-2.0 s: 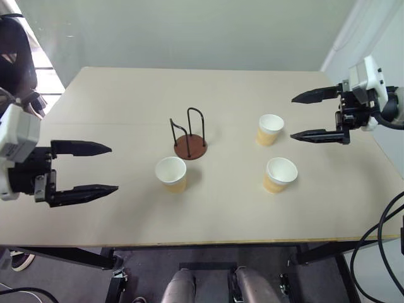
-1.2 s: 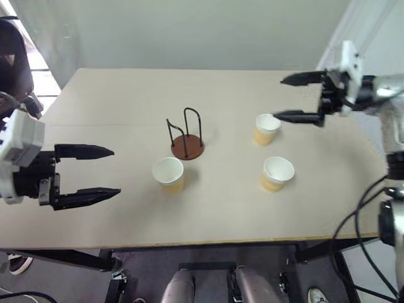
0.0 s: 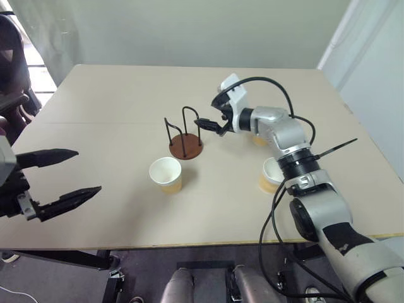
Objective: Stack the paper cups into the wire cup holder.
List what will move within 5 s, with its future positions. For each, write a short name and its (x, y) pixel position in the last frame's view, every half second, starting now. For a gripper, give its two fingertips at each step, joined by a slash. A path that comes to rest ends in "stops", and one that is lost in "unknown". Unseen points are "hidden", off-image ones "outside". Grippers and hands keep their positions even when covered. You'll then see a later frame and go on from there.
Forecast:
black wire cup holder with wooden base: (184, 134) (184, 134) (193, 134) (201, 134) (215, 146) (217, 194) (213, 197) stops
left gripper: (79, 153)/(102, 187) (74, 155)/(99, 190) (78, 153)/(102, 188) (81, 151)/(104, 186) (91, 148)/(111, 181) (110, 141)/(125, 174) (111, 138)/(124, 170) (111, 138)/(124, 170) (126, 147)/(134, 182) (146, 157)/(146, 197) (137, 159)/(136, 200)
right gripper: (211, 103)/(194, 121) (203, 104)/(187, 120) (206, 105)/(196, 116) (210, 106)/(204, 113) (218, 116)/(216, 120) (216, 162)/(214, 165) (215, 165)/(213, 169) (215, 168)/(210, 180) (241, 165)/(237, 188) (269, 164)/(271, 193) (271, 162)/(274, 190)

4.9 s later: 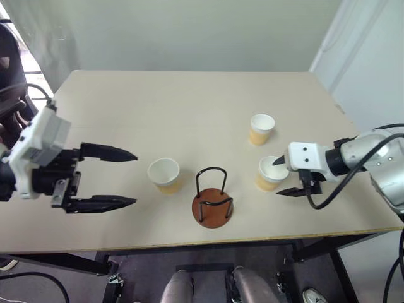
yellow and white paper cup: (271, 174) (261, 163) (250, 151) (231, 151) (222, 166) (216, 178) (211, 202) stops
left gripper: (138, 158)/(137, 200) (134, 160)/(135, 201) (130, 161)/(132, 201) (127, 160)/(130, 199) (126, 162)/(130, 201) (125, 162)/(129, 201) (124, 161)/(129, 200) (125, 160)/(129, 200) (120, 164)/(126, 204) stops
right gripper: (272, 164)/(276, 193) (267, 156)/(268, 179) (263, 147)/(260, 165) (251, 146)/(244, 160) (238, 163)/(233, 176) (228, 176)/(224, 188) (219, 174)/(227, 195) (252, 109)/(245, 134) (259, 115)/(253, 136) (259, 126)/(257, 136) (256, 126)/(253, 133)

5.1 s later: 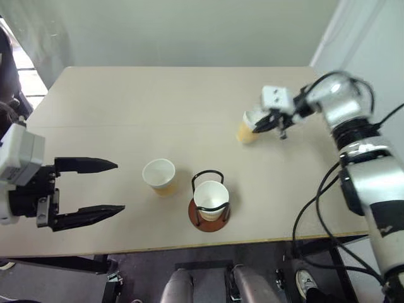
black wire cup holder with wooden base: (209, 203) (206, 202) (202, 202) (199, 202) (199, 202) (199, 202) (201, 202) (203, 201) (204, 202) (206, 202) (208, 203)
yellow and white paper cup: (211, 201) (209, 202) (204, 202) (201, 201) (200, 201) (199, 201) (202, 200) (204, 200) (205, 200) (207, 201) (210, 202)
yellow and white paper cup: (251, 127) (241, 128) (224, 154) (211, 175) (204, 186) (199, 195) (201, 195) (204, 195) (205, 195) (207, 196) (210, 196)
yellow and white paper cup: (160, 177) (157, 178) (154, 179) (151, 179) (151, 179) (151, 179) (153, 179) (155, 179) (156, 177) (156, 174) (182, 148)
left gripper: (118, 166)/(126, 206) (119, 169)/(125, 209) (121, 171)/(125, 211) (122, 174)/(125, 213) (121, 173)/(124, 212) (119, 172)/(121, 211) (133, 171)/(131, 207) (147, 170)/(141, 203) (152, 173)/(147, 198) (153, 175)/(153, 186) (174, 149)/(177, 158)
right gripper: (255, 125)/(252, 132) (250, 128)/(246, 137) (235, 155)/(232, 165) (222, 177)/(220, 189) (212, 172)/(224, 199) (206, 157)/(225, 194) (262, 130)/(270, 170) (319, 104)/(315, 146) (330, 97)/(324, 139) (329, 95)/(322, 138) (335, 101)/(329, 147)

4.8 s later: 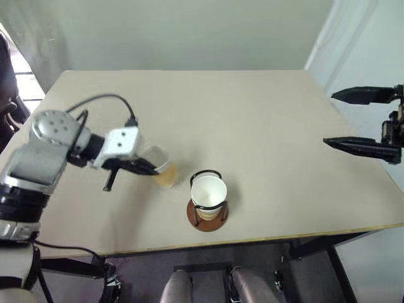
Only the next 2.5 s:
yellow and white paper cup: (160, 167) (215, 120) (221, 175) (211, 183) (215, 189) (215, 193)
left gripper: (157, 169)/(159, 174) (199, 121)/(203, 133) (209, 177)/(209, 186) (201, 186)/(199, 193) (207, 181)/(195, 193) (220, 162)/(190, 191)
right gripper: (331, 97)/(323, 140) (341, 107)/(338, 157) (345, 109)/(339, 161) (343, 110)/(335, 162) (341, 112)/(333, 163) (338, 112)/(331, 164)

